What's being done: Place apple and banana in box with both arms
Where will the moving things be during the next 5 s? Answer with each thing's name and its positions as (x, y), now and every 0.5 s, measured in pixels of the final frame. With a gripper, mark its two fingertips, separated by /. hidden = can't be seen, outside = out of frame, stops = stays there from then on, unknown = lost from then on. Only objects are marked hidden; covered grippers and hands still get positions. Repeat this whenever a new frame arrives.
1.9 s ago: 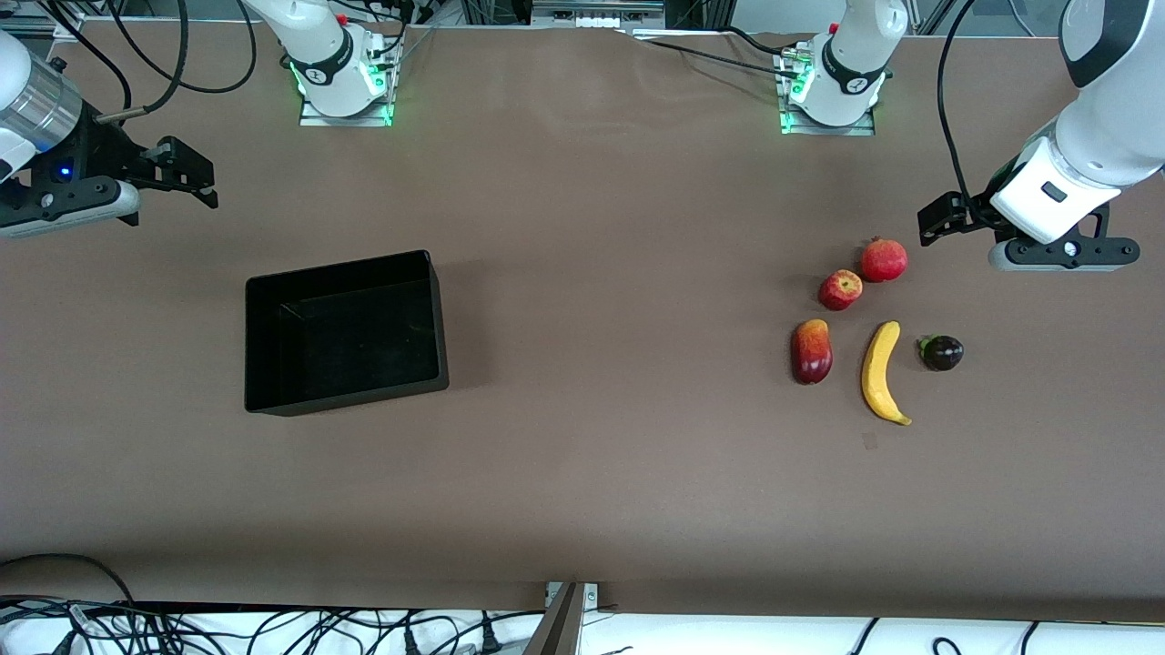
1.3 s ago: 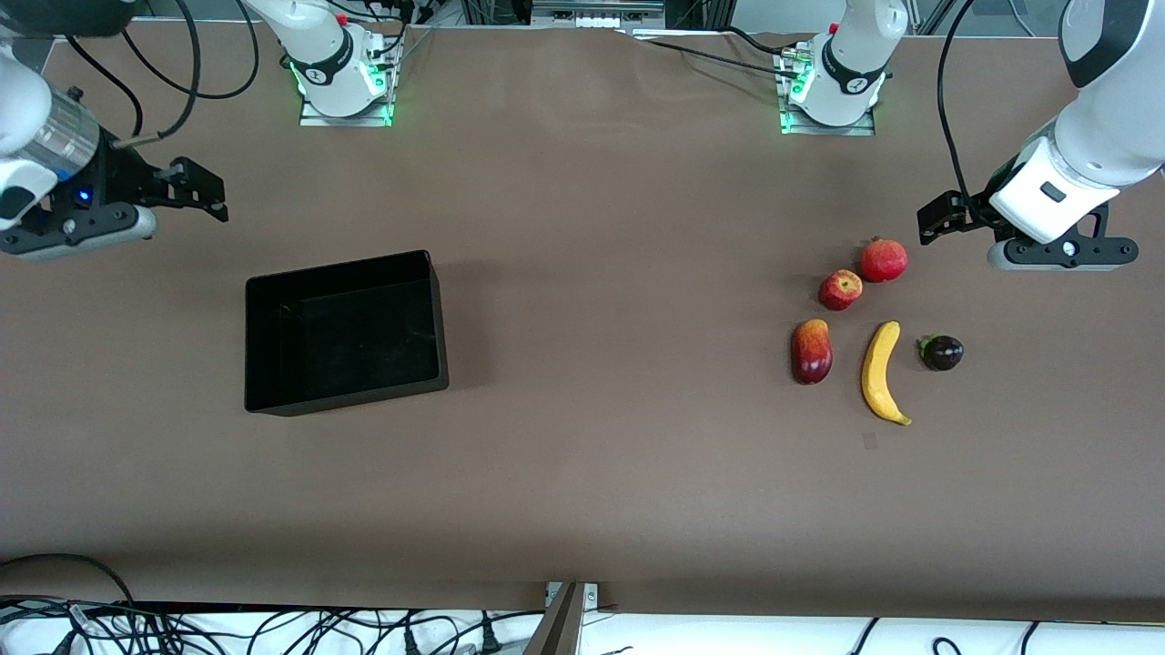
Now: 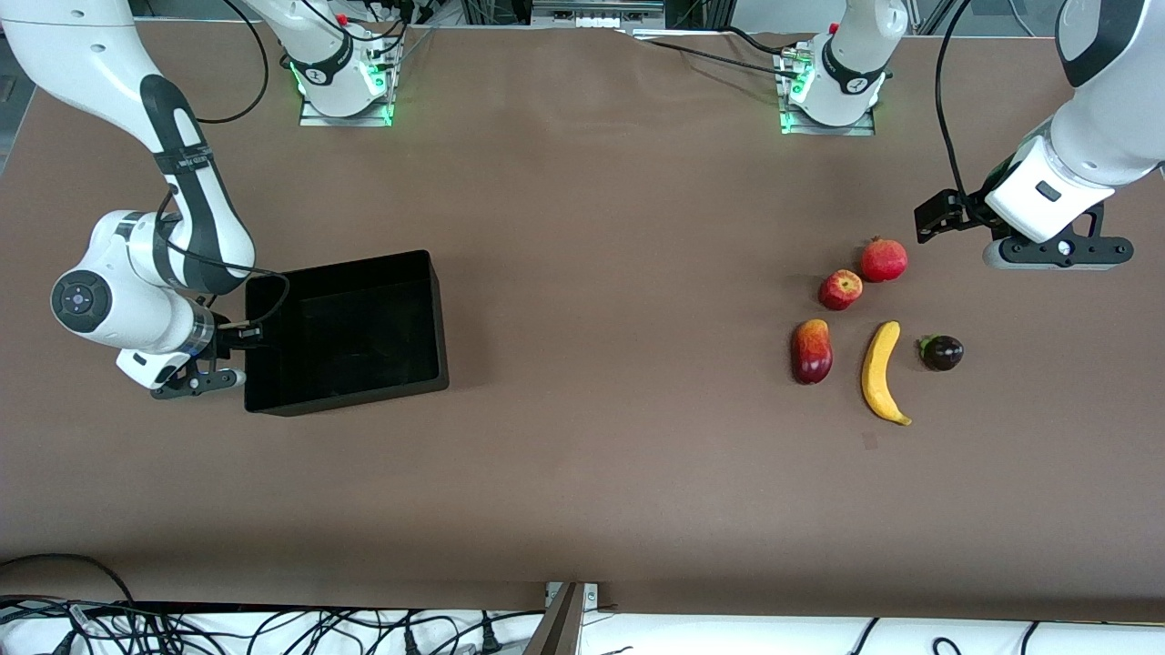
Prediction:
black box: (346, 333) (347, 334) (363, 339) (526, 319) (657, 307) (692, 307) stops
small red-yellow apple: (841, 289) (841, 289) (841, 289) (841, 289) (841, 289) (841, 289) (841, 289) (841, 289) (843, 291) (809, 273) (749, 275)
robot's left gripper: (922, 237)/(990, 237) (922, 237)/(990, 237) (922, 237)/(990, 237) (922, 237)/(991, 237) (915, 229)/(981, 228) (874, 278)/(930, 279) (832, 281)/(881, 287) (817, 287)/(861, 295) (828, 293)/(863, 299) (787, 273)/(827, 275) (705, 286)/(739, 288)
robot's right gripper: (226, 353)/(274, 345) (246, 349)/(265, 345) (266, 360)/(268, 359) (427, 334)/(430, 334) (562, 304)/(564, 304) (597, 306)/(600, 306) (596, 308)/(605, 307) (549, 316)/(597, 313) (393, 267)/(464, 257) (265, 197)/(336, 183) (174, 208)/(242, 197)

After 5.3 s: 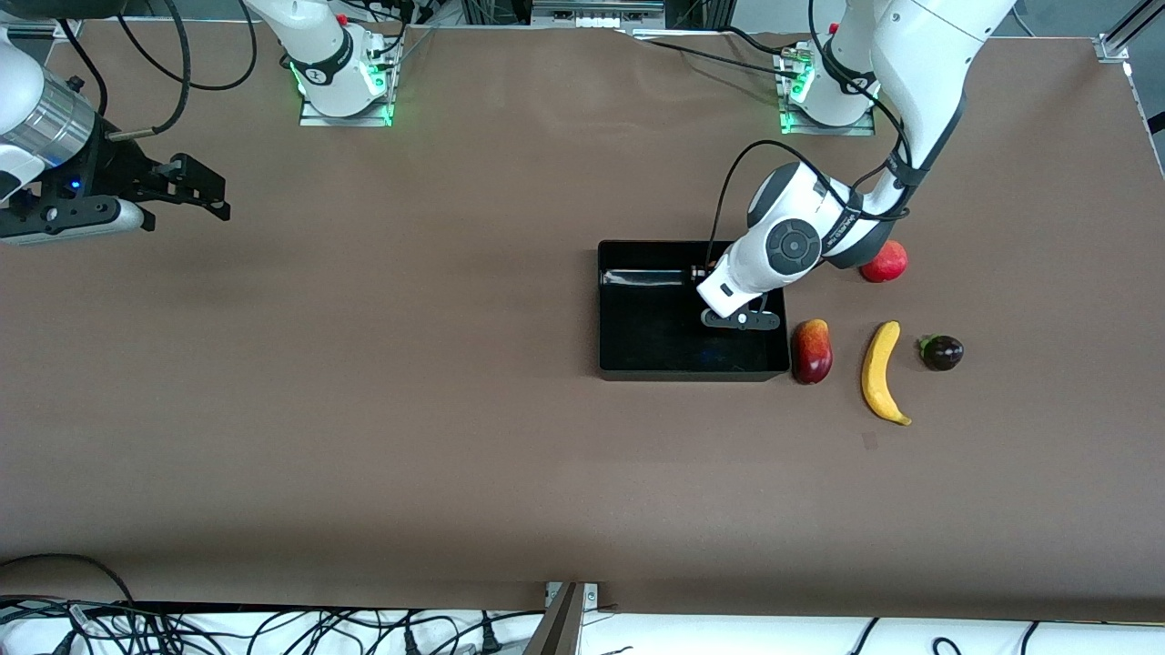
yellow banana: (881, 373) (881, 373) (881, 373) (881, 373) (885, 369) (804, 330) (697, 314) (664, 315) stops
robot's left gripper: (696, 283)/(730, 285) (735, 287)/(787, 287) (858, 341)/(910, 355) (858, 357)/(892, 371) (870, 358)/(886, 365) (792, 315)/(811, 320) (655, 296)/(672, 300) (638, 304)/(660, 309) (713, 312)/(769, 316) (841, 274)/(912, 280) (943, 248)/(1018, 255)
robot's right gripper: (156, 224)/(225, 214) (152, 229)/(223, 219) (142, 230)/(214, 222) (133, 243)/(207, 235) stops

